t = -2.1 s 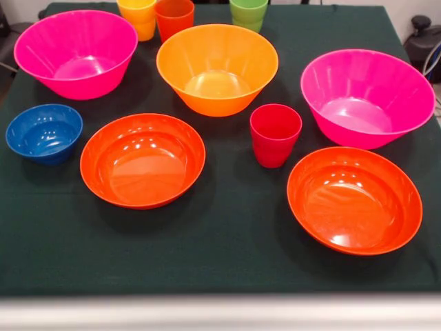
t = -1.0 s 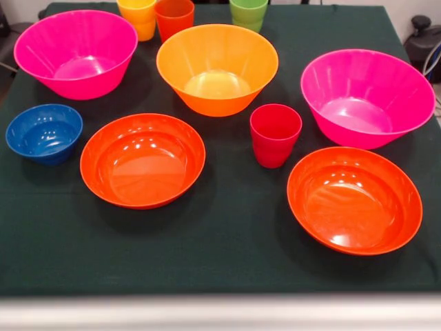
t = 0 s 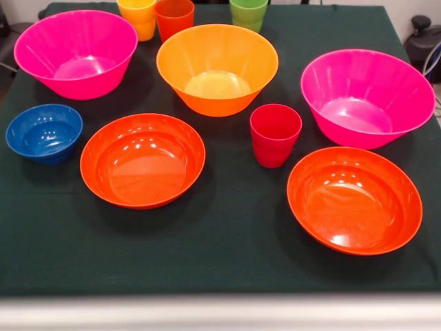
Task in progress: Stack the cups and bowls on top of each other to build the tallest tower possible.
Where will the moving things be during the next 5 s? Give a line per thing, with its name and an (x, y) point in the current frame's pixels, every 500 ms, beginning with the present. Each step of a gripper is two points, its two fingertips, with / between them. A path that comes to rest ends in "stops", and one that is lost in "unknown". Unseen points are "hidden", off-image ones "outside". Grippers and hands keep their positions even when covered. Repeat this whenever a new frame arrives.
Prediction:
gripper: outside (358, 11)/(330, 11) (358, 23)/(334, 22) (350, 25)/(326, 24) (332, 23)/(307, 20) (306, 35)/(279, 31) (304, 60)/(276, 56) (302, 86)/(272, 82) (294, 110)/(263, 105) (285, 128)/(254, 123) (285, 131)/(254, 126)

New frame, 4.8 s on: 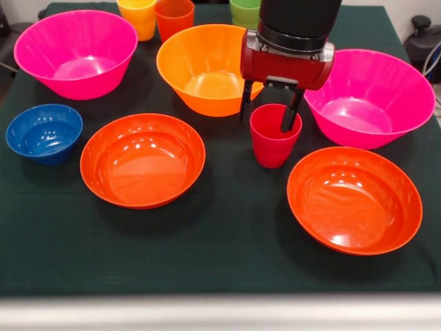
red plastic cup: (275, 135) (275, 135) (275, 135) (275, 135) (275, 135) (275, 135) (274, 132) (274, 123) stops
gripper: (284, 130)/(253, 125) (286, 131)/(255, 126) (283, 134)/(253, 129) (281, 134)/(251, 129) (279, 129)/(250, 124) (274, 119)/(247, 115) (271, 121)/(246, 116) (270, 123)/(245, 119) (259, 122)/(255, 121) stops

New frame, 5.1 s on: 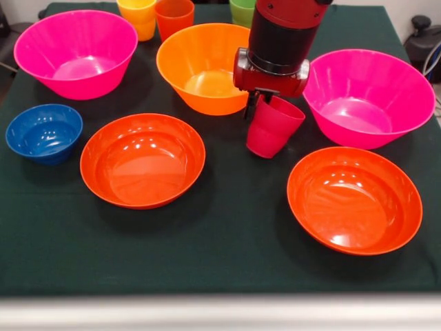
red plastic cup: (274, 126) (262, 116) (254, 110) (252, 107) (253, 104) (256, 99) (240, 92) (214, 68) (215, 50) (236, 54) (247, 59)
gripper: (257, 122)/(257, 122) (247, 112)/(247, 112) (230, 103)/(230, 103) (231, 103)/(231, 103) (233, 100)/(233, 100) (236, 94)/(236, 94) (222, 88)/(222, 88) (192, 61)/(192, 61) (196, 44)/(196, 44) (217, 50)/(217, 50) (230, 56)/(230, 56)

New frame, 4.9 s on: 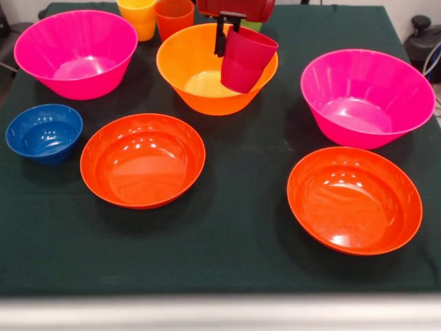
red plastic cup: (247, 59) (248, 59) (248, 58) (247, 54) (247, 43) (244, 35) (239, 33) (232, 34) (227, 37) (227, 45) (229, 55)
gripper: (229, 56)/(229, 56) (230, 55)/(230, 55) (230, 55)/(230, 55) (229, 51)/(229, 51) (230, 41)/(230, 41) (228, 33)/(228, 33) (224, 31)/(224, 31) (216, 31)/(216, 31) (211, 34)/(211, 34) (212, 43)/(212, 43) (215, 53)/(215, 53)

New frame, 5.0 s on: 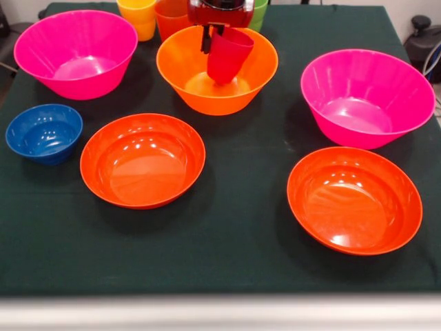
red plastic cup: (229, 54) (230, 59) (231, 61) (223, 65) (223, 66) stops
gripper: (215, 52)/(215, 52) (216, 56)/(216, 56) (219, 57)/(216, 57) (229, 58)/(206, 57) (229, 58)/(207, 57) (227, 55)/(204, 54) (222, 49)/(198, 46) (218, 44)/(193, 41) (213, 41)/(187, 37) (210, 44)/(182, 40) (206, 52)/(176, 47)

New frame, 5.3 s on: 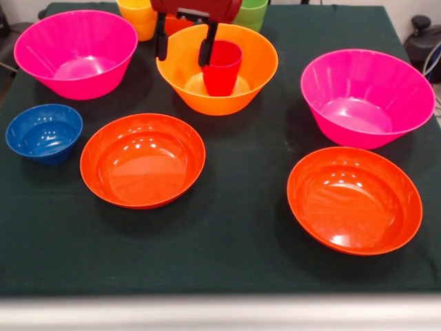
gripper: (203, 64)/(171, 60) (204, 88)/(172, 83) (206, 103)/(175, 99) (223, 106)/(193, 103) (227, 106)/(196, 103) (221, 111)/(192, 108) (230, 97)/(201, 94) (249, 86)/(218, 83) (244, 108)/(213, 105) (237, 126)/(207, 124) (230, 139)/(203, 136)

